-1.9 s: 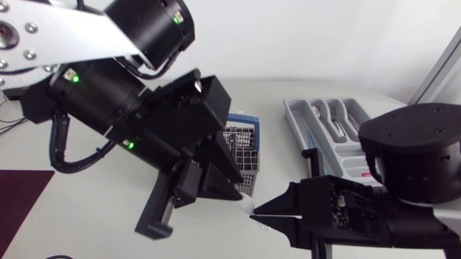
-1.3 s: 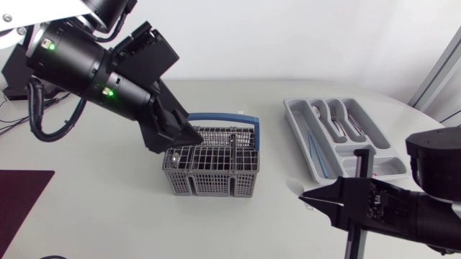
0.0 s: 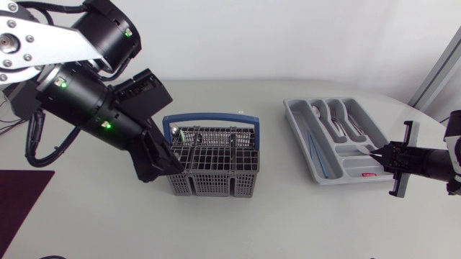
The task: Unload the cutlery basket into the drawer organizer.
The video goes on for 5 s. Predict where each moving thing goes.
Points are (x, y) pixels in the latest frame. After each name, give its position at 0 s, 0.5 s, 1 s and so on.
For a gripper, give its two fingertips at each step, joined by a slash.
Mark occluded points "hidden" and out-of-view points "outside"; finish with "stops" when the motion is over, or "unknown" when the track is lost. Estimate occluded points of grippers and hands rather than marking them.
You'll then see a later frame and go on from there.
white ceramic spoon: (370, 153) (365, 173) stops
robot's left gripper: (166, 152)/(183, 183) (164, 153)/(180, 184) (161, 154)/(177, 185) (142, 167)/(157, 196) (143, 171)/(157, 199) (142, 171)/(155, 196) (143, 167)/(155, 195) (147, 169)/(156, 199) stops
robot's right gripper: (369, 156)/(369, 156) (364, 170)/(364, 168) (366, 176)/(368, 151) (307, 164)/(316, 133) (239, 181)/(254, 152) (193, 175)/(216, 157) (175, 163)/(201, 152) (164, 164)/(189, 154) (164, 162)/(182, 155) (169, 161)/(177, 157) (173, 160)/(175, 159)

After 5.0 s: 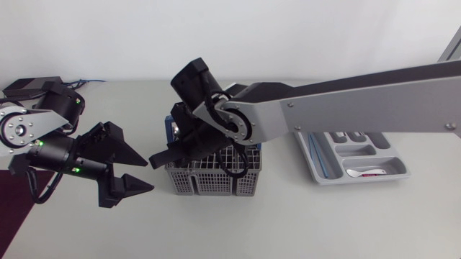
small metal spoon: hidden hidden hidden (179, 150) (208, 138) (293, 138) (344, 146) (366, 155) (368, 168) (366, 171) (366, 171)
robot's left gripper: (148, 169)/(154, 198) (148, 170)/(154, 199) (148, 170)/(154, 199) (150, 170)/(156, 200) (150, 170)/(156, 200) (150, 170)/(156, 200) (151, 173)/(156, 203) (150, 175)/(155, 205) (152, 177)/(157, 208) (163, 185)/(166, 218) (169, 184)/(173, 217)
robot's right gripper: (173, 160)/(175, 159) (170, 152)/(172, 151) (164, 157)/(166, 157) (165, 148)/(167, 148) (194, 136)/(195, 136) (304, 124)/(305, 124) (368, 146)/(368, 146) (383, 153)/(384, 153) (353, 164)/(362, 163) (314, 143)/(332, 138) (260, 143)/(275, 133)

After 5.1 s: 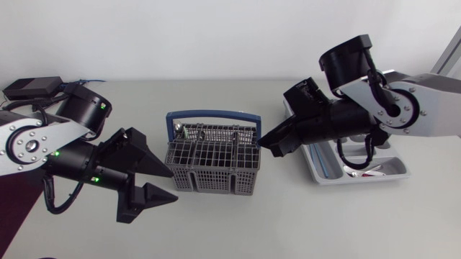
robot's left gripper: (173, 181)/(177, 211) (185, 164)/(187, 169) (186, 166)/(188, 169) (164, 163)/(169, 173) (172, 197)/(174, 204) (174, 189)/(175, 193) (174, 166)/(176, 169) (161, 154)/(163, 157) (168, 147)/(170, 149) (184, 135)/(186, 137) (167, 133)/(169, 135)
robot's right gripper: (257, 145)/(268, 137) (244, 148)/(245, 147) (239, 156)/(240, 156) (258, 148)/(259, 147) (272, 135)/(272, 134) (251, 125)/(251, 124) (241, 145)/(242, 145) (268, 138)/(269, 138) (257, 161)/(258, 161) (240, 179)/(240, 179) (260, 152)/(260, 152)

